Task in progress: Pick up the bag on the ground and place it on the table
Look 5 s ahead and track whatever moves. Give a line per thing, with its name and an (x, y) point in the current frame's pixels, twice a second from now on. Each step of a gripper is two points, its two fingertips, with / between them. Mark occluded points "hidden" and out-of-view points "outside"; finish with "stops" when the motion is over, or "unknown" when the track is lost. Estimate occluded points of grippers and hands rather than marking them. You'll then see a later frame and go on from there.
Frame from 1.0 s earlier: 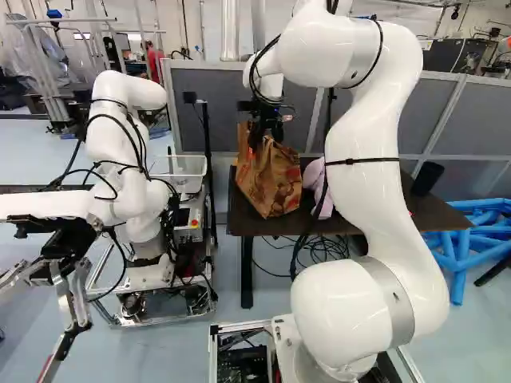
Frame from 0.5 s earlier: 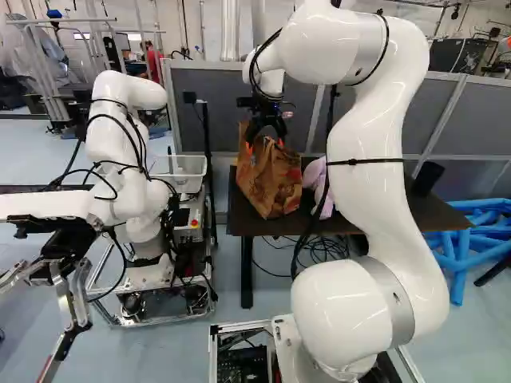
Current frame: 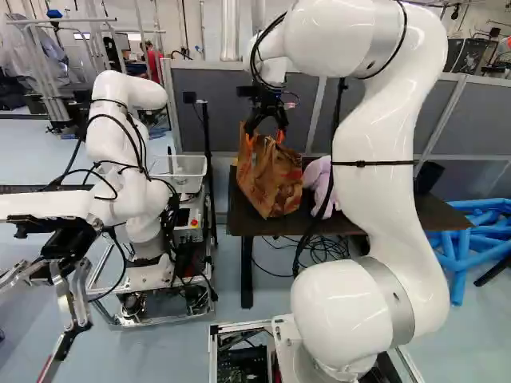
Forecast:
brown paper bag: (267, 173) (267, 173) (267, 173) (267, 173) (267, 171) (267, 168) (265, 162) (262, 154) (259, 148) (256, 143) (255, 142)
robot's right gripper: (251, 148)/(277, 143) (252, 139)/(278, 135) (251, 130)/(278, 126) stops

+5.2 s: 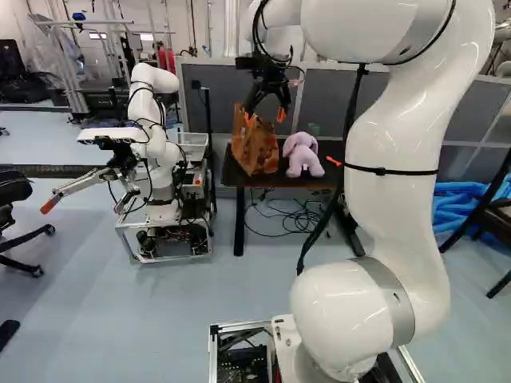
robot's right gripper: (250, 127)/(278, 122) (250, 128)/(278, 123) (251, 131)/(278, 125) (251, 135)/(279, 129) (252, 141)/(280, 135) (254, 147)/(283, 142) (256, 154)/(286, 149) (259, 160)/(290, 156) (261, 165)/(294, 163) (263, 169)/(297, 167) (264, 171)/(299, 170)

